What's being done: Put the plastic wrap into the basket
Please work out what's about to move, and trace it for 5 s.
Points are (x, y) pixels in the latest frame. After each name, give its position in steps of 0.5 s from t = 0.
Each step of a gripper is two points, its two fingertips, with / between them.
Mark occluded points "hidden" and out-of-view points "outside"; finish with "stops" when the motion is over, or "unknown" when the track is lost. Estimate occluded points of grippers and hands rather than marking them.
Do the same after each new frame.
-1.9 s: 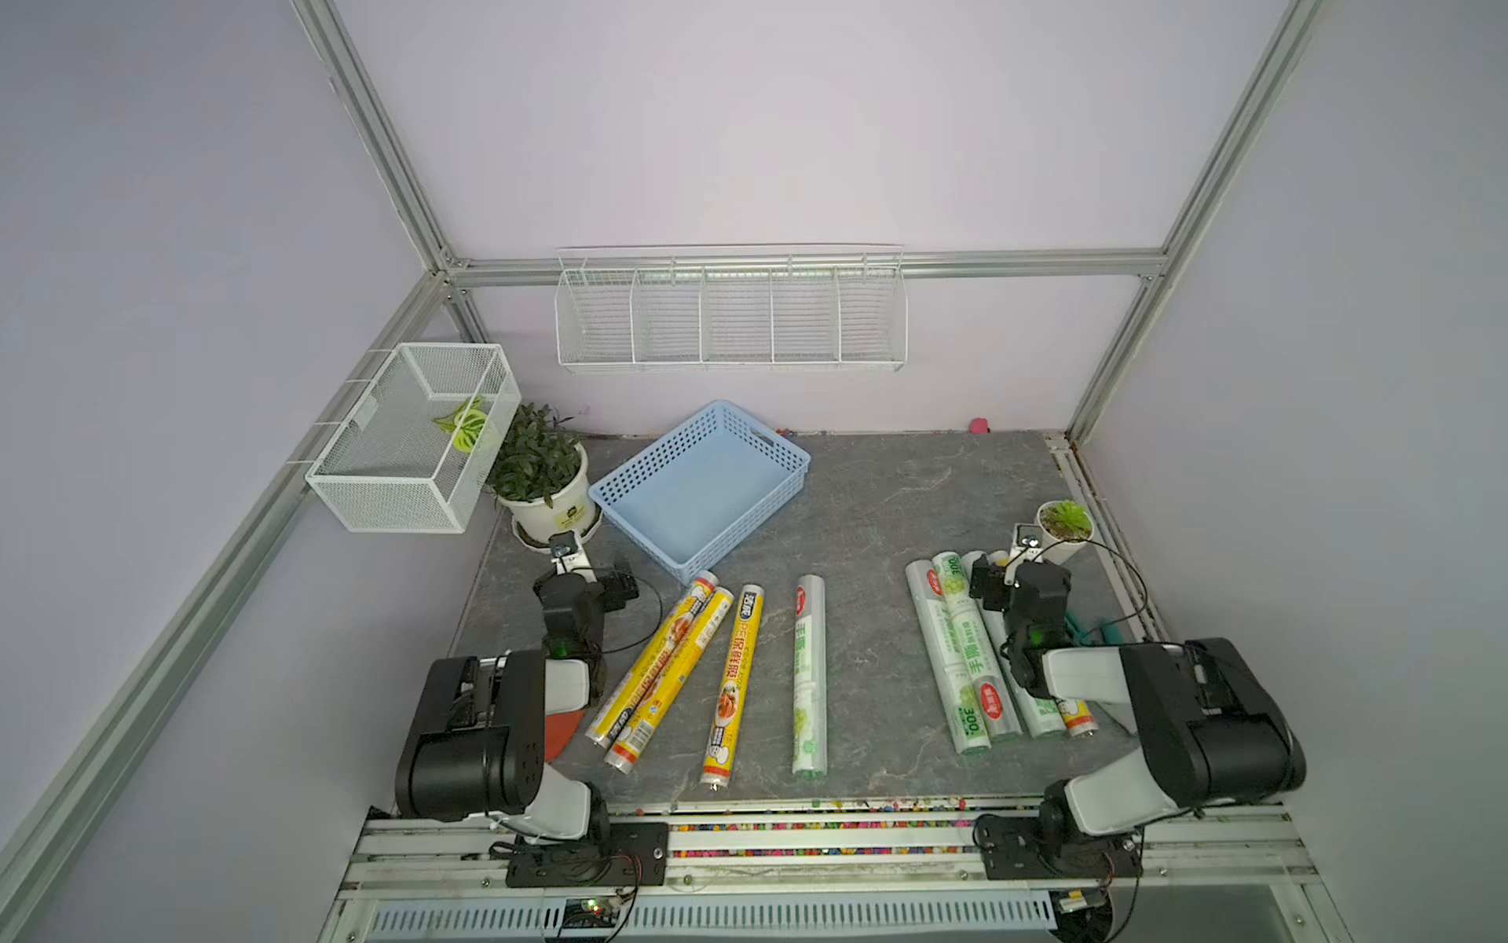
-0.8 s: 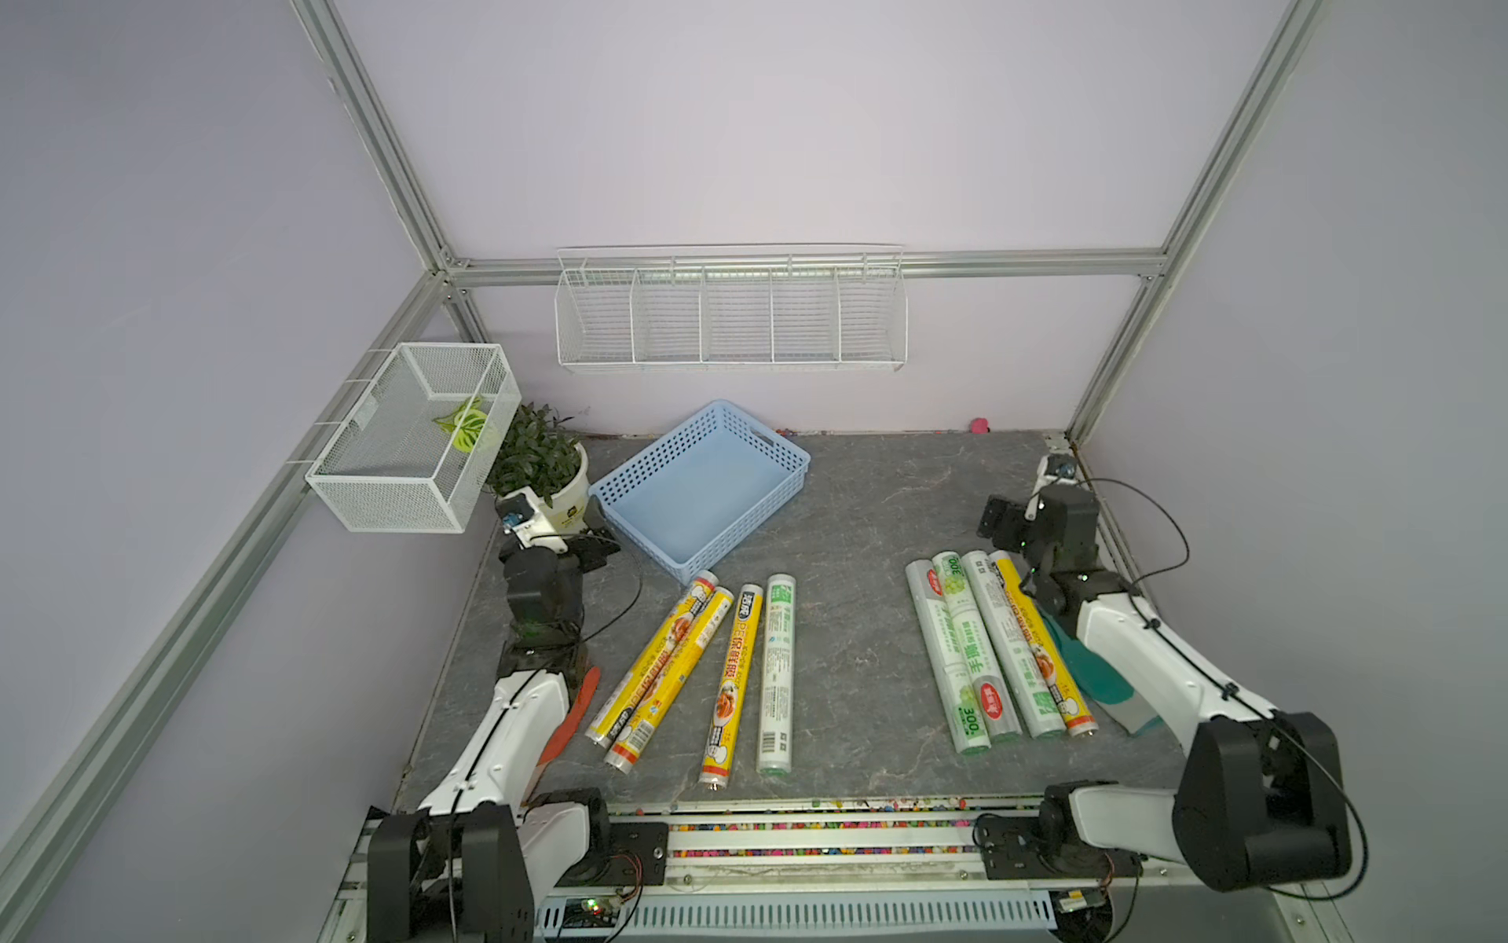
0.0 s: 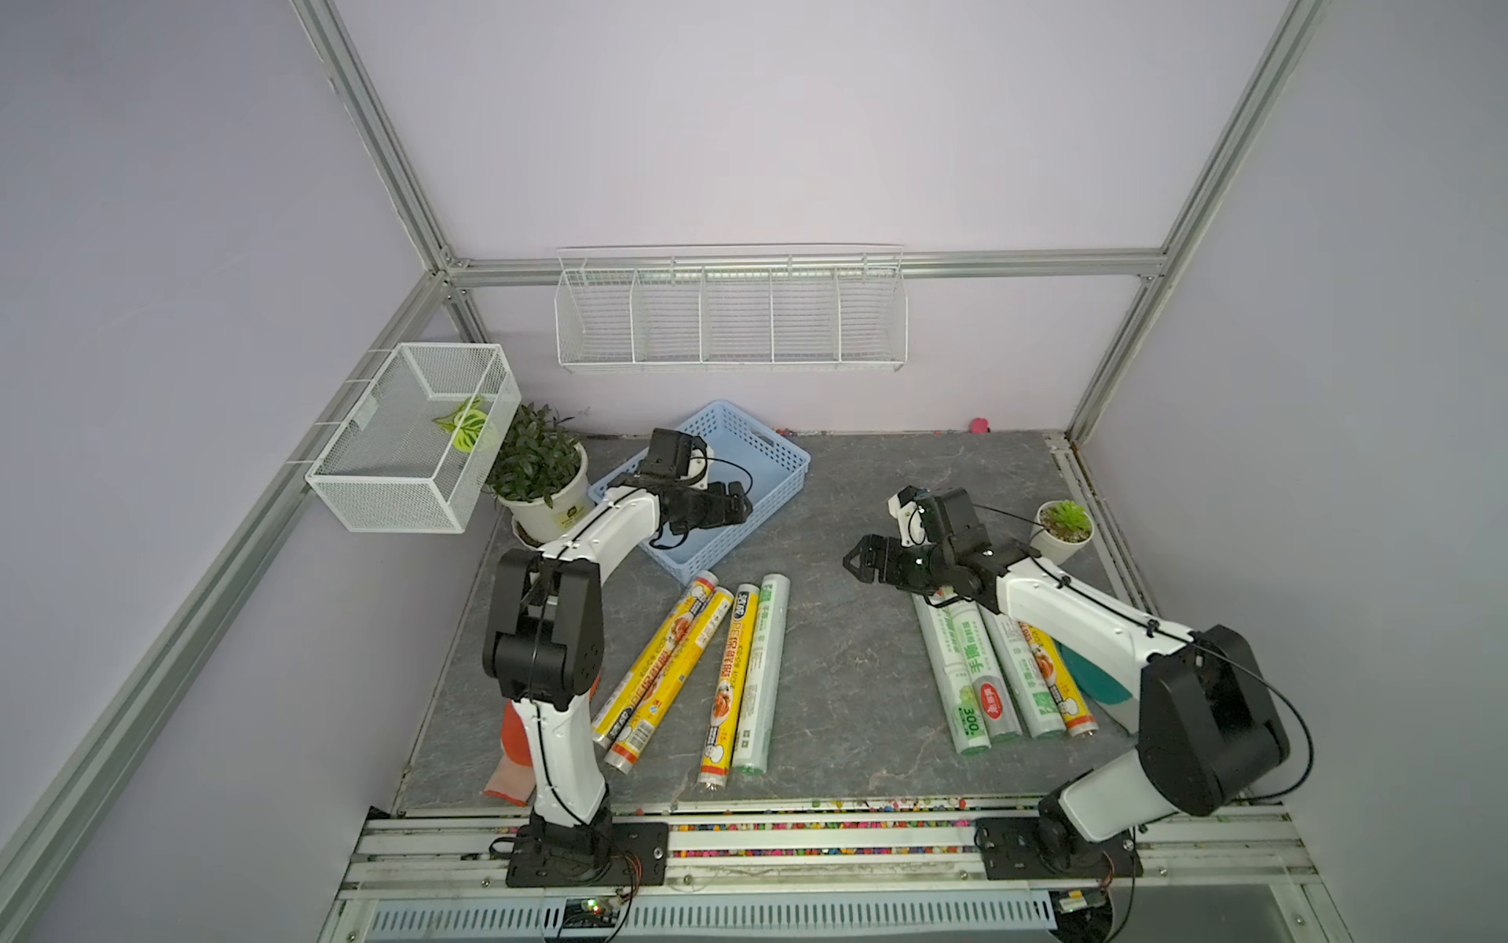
blue plastic basket: (702, 486) (709, 488) (757, 493) (782, 495) (783, 495) (793, 494) (845, 485) (835, 504) (846, 560) (838, 578) (834, 597)
white-green plastic wrap roll: (763, 672) (763, 674) (777, 679) (785, 681) (784, 681) (780, 678) (778, 662) (749, 654) (736, 655) stops
yellow plastic wrap roll: (730, 684) (730, 684) (734, 685) (735, 686) (735, 686) (734, 686) (713, 679) (706, 673) stops
yellow plastic wrap roll: (653, 658) (655, 658) (655, 658) (655, 658) (655, 658) (655, 658) (652, 655) (634, 643) stops
left gripper: (742, 486)/(747, 514) (801, 481)/(801, 507) (861, 479)/(856, 505) (860, 502)/(851, 531) (828, 624)/(819, 654) (816, 646)/(807, 672) (828, 609)/(816, 635) (802, 592)/(792, 620) (793, 589)/(783, 618) (782, 593)/(776, 624) (801, 589)/(796, 621)
right gripper: (848, 554)/(860, 580) (853, 563)/(865, 589) (879, 562)/(892, 588) (870, 564)/(884, 589) (821, 525)/(833, 546) (842, 515)/(847, 536) (888, 500)/(893, 521) (890, 506)/(897, 527) (905, 537)/(914, 559) (895, 571)/(908, 594) (903, 581)/(915, 609)

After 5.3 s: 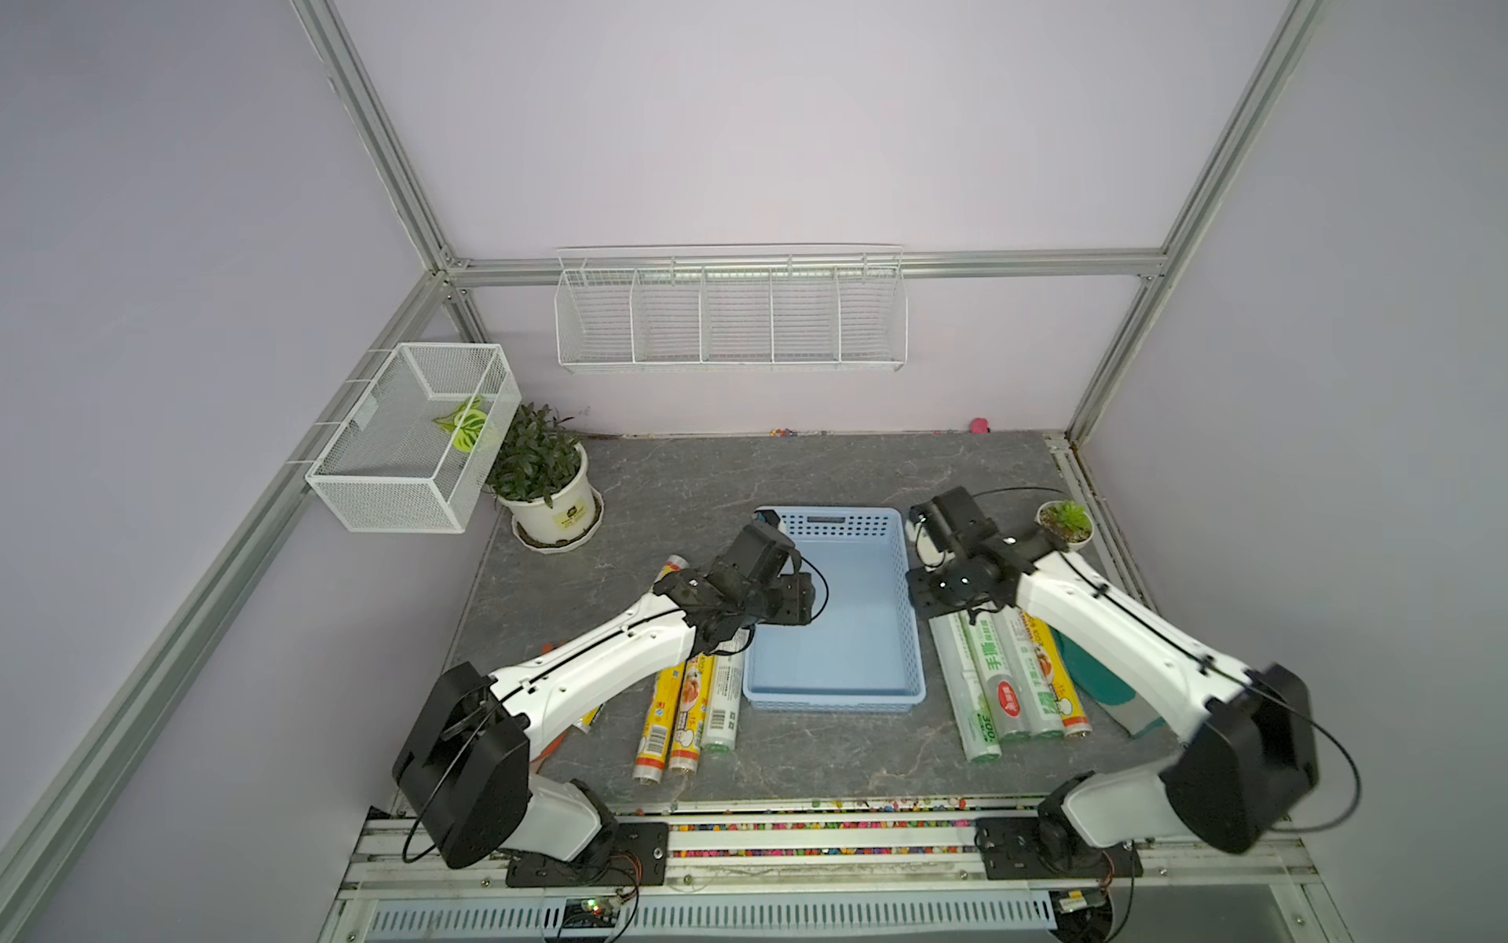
yellow plastic wrap roll: (1041, 639) (1041, 639) (1041, 639) (1032, 636) (1021, 633) (1020, 602) (986, 576) (859, 568) (808, 586) (791, 606) (780, 611)
white-green plastic wrap roll: (959, 660) (959, 660) (959, 660) (943, 661) (928, 662) (922, 662) (917, 662) (917, 662) (923, 662) (940, 662) (962, 662)
white-green plastic wrap roll: (985, 646) (985, 646) (985, 646) (971, 646) (958, 646) (952, 646) (947, 646) (947, 646) (953, 646) (970, 646) (993, 646)
white-green plastic wrap roll: (1015, 644) (1015, 644) (1015, 644) (1003, 644) (991, 644) (983, 644) (978, 644) (978, 644) (983, 644) (1000, 644) (1023, 645)
left gripper: (815, 585)/(811, 618) (917, 561)/(905, 592) (955, 584)/(943, 613) (980, 593)/(967, 621) (998, 599)/(984, 627) (933, 564)/(923, 595) (859, 543)/(853, 575) (785, 570)/(784, 601) (775, 591)/(773, 621) (776, 604)/(771, 633) (770, 605)/(766, 633)
right gripper: (909, 585)/(921, 615) (1053, 599)/(1065, 625) (1032, 607)/(1050, 629) (1019, 609)/(1040, 626) (1007, 609)/(1031, 621) (1006, 581)/(1028, 596) (972, 557)/(994, 574) (845, 549)/(868, 567) (794, 566)/(818, 582) (778, 585)/(801, 599) (772, 592)/(795, 605)

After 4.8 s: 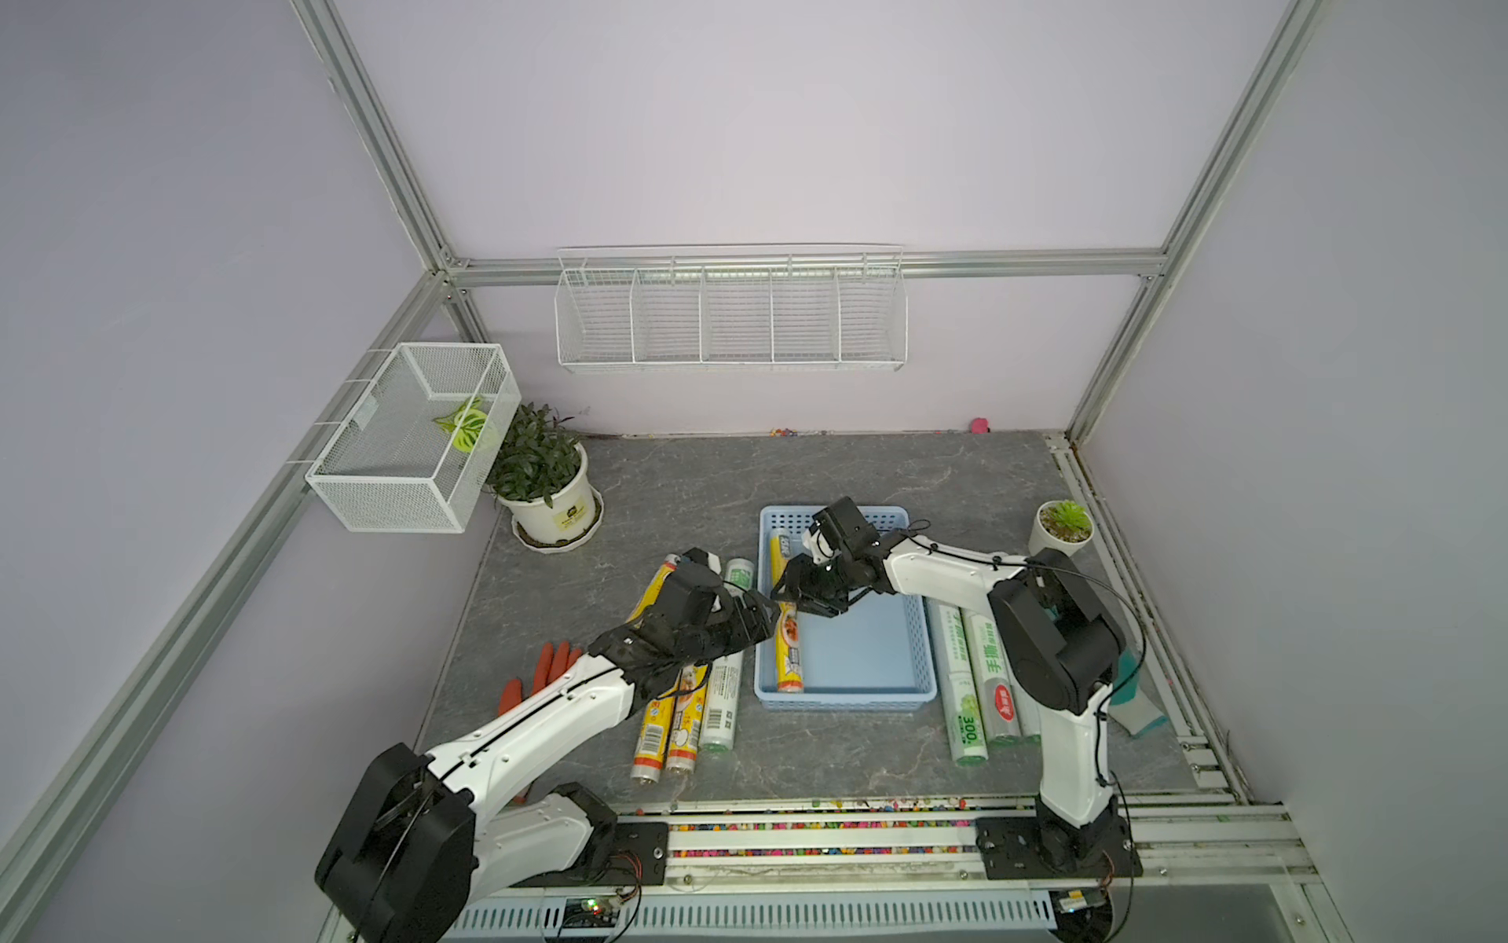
white-green plastic wrap roll: (954, 662) (971, 662) (978, 662) (980, 662) (980, 662) (976, 662) (962, 659) (955, 653) (958, 645) (964, 604) (870, 578)
left gripper: (768, 608)/(763, 637) (773, 601)/(768, 629) (812, 576)/(800, 610) (885, 578)/(869, 612) (927, 609)/(913, 638) (935, 612)/(922, 640) (927, 607)/(916, 636) (923, 603)/(911, 631) (916, 596)/(904, 627) (891, 573)/(877, 613) (814, 571)/(810, 611)
right gripper: (773, 592)/(796, 604) (770, 592)/(794, 606) (859, 548)/(877, 569) (957, 592)/(976, 615) (965, 636)/(989, 656) (955, 640)/(984, 655) (941, 636)/(972, 645) (935, 633)/(967, 642) (937, 631)/(969, 641) (942, 601)/(971, 615) (850, 572)/(878, 586)

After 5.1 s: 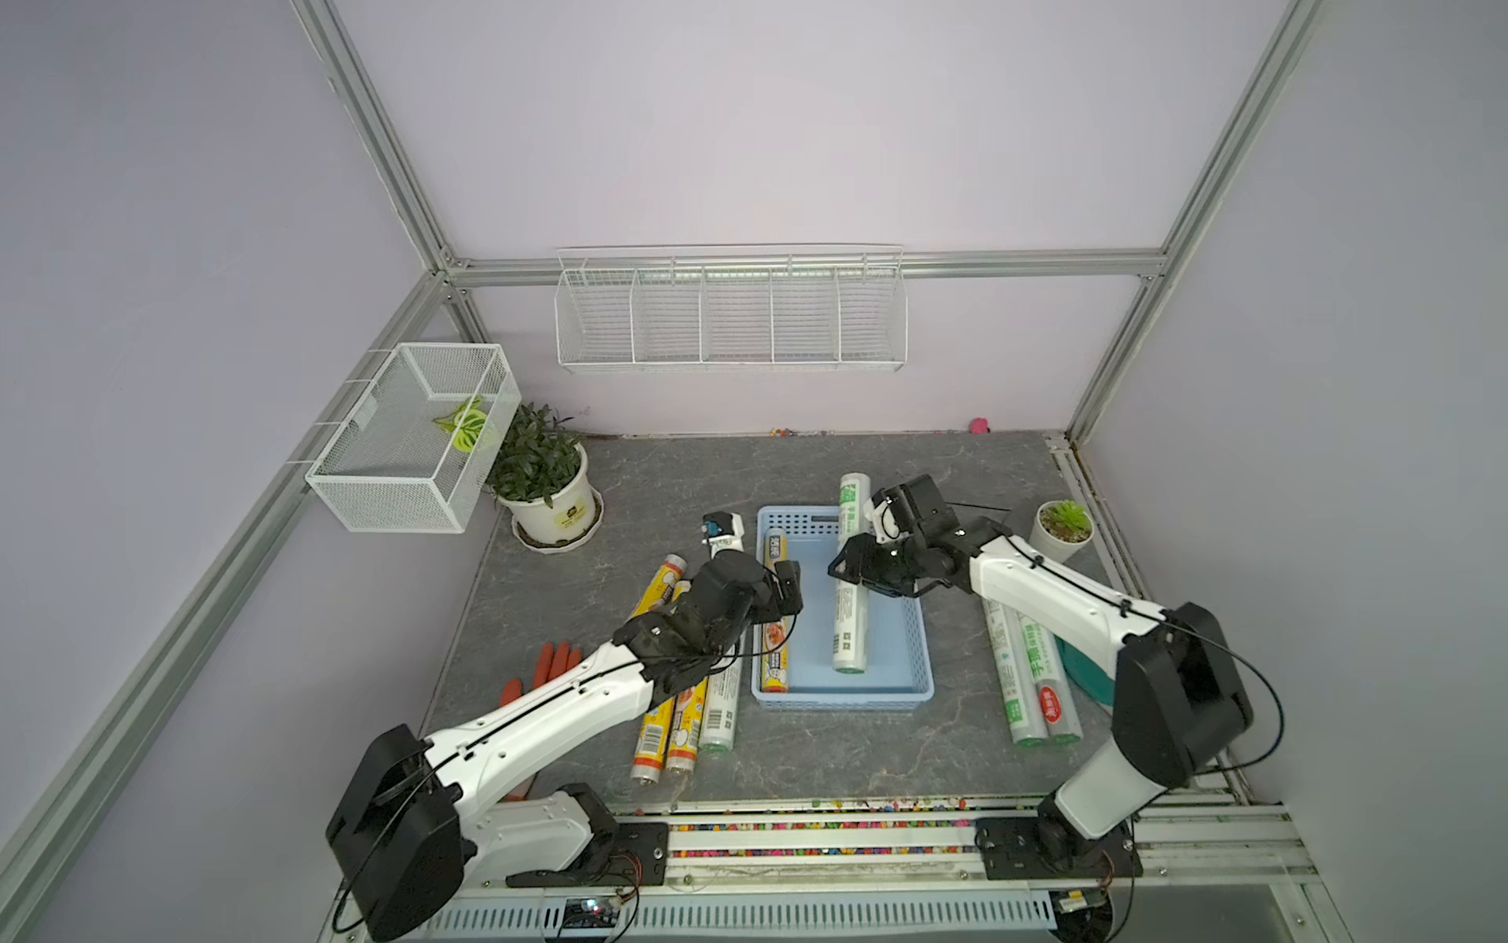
white-green plastic wrap roll: (851, 573) (820, 601) (814, 607) stops
white-green plastic wrap roll: (1008, 648) (1008, 648) (1008, 648) (1008, 648) (1008, 648) (1008, 648) (1007, 648) (999, 645) (976, 638) stops
left gripper: (799, 571)/(796, 611) (782, 578)/(780, 613) (791, 580)/(786, 618) (798, 580)/(792, 619) (819, 578)/(810, 618) (895, 576)/(878, 612) (961, 600)/(944, 628) (968, 604)/(952, 632) (968, 604)/(952, 632) (962, 603)/(948, 631) (951, 598)/(936, 629)
right gripper: (832, 566)/(860, 580) (801, 592)/(829, 601) (801, 595)/(830, 606) (805, 588)/(831, 602) (838, 580)/(861, 598) (966, 583)/(983, 606) (992, 625)/(1013, 644) (981, 624)/(1007, 642) (961, 623)/(989, 636) stops

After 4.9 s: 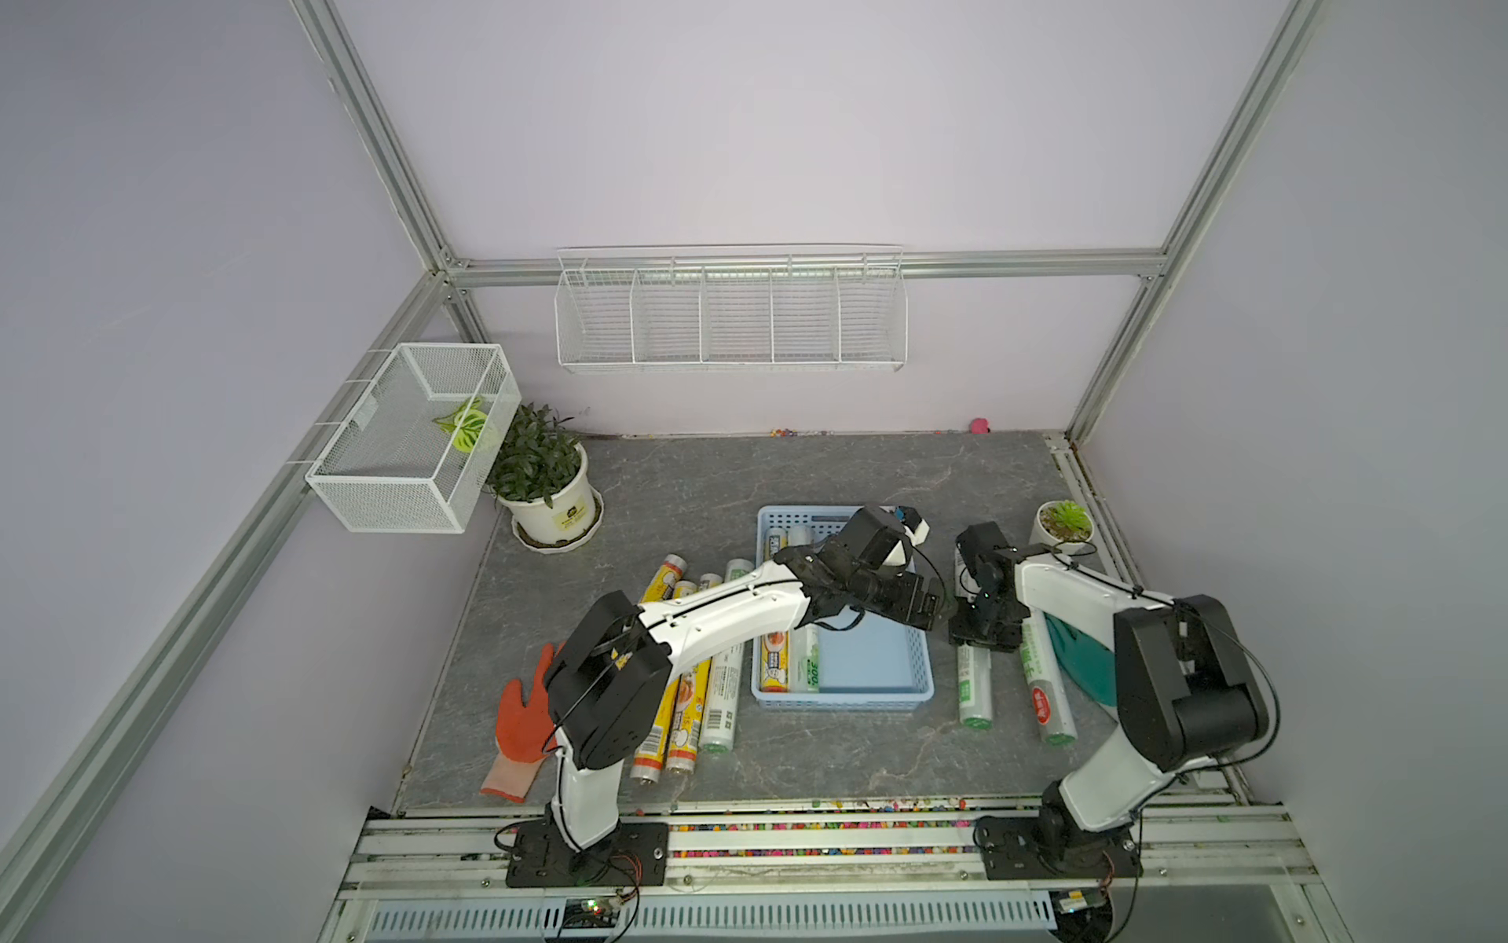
white-green plastic wrap roll: (973, 637) (977, 611) (925, 582) (863, 588) (843, 606) stops
left gripper: (952, 599)/(938, 629) (941, 593)/(925, 624) (885, 575)/(871, 615) (845, 575)/(838, 614) (834, 580)/(830, 618) (838, 580)/(831, 620) (851, 578)/(843, 617) (898, 569)/(883, 607) (976, 572)/(962, 604) (993, 585)/(977, 616) (991, 590)/(975, 620)
right gripper: (954, 625)/(985, 637) (958, 609)/(986, 623) (904, 582)/(933, 596) (849, 584)/(876, 597) (836, 594)/(860, 606) (835, 590)/(860, 606) (865, 583)/(886, 603) (971, 587)/(986, 610) (1013, 614)/(1032, 637) (1016, 607)/(1039, 631) (1002, 608)/(1028, 627)

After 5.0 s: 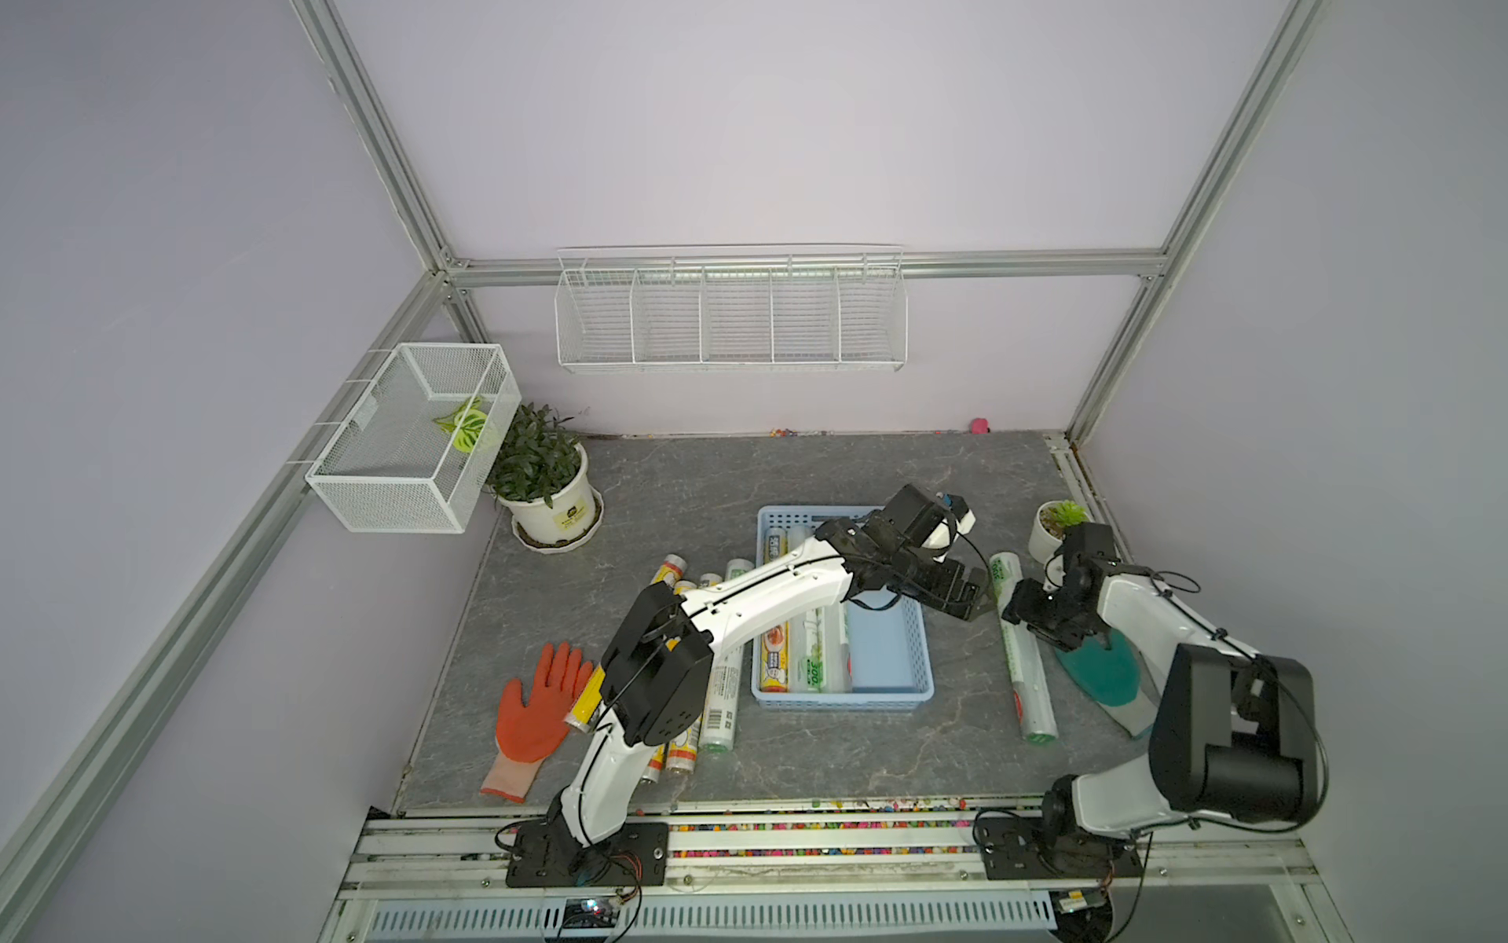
white-green plastic wrap roll: (1023, 646) (990, 641) (978, 639) (979, 639) (984, 638) (980, 617) (937, 585) (889, 581) (878, 594) (867, 608) (863, 610)
left gripper: (992, 589)/(976, 620) (978, 592)/(964, 620) (966, 587)/(952, 618) (961, 585)/(950, 613) (961, 584)/(949, 613) (944, 576)/(931, 609) (895, 566)/(883, 605) (853, 566)/(844, 608) stops
right gripper: (1004, 608)/(1030, 627) (976, 606)/(1004, 620) (961, 618)/(992, 629) (962, 622)/(992, 634) (966, 622)/(996, 634) (960, 607)/(991, 620) (916, 581)/(946, 595) (868, 576)/(898, 588) (859, 585)/(889, 596) (851, 594)/(879, 604) (849, 594)/(879, 604)

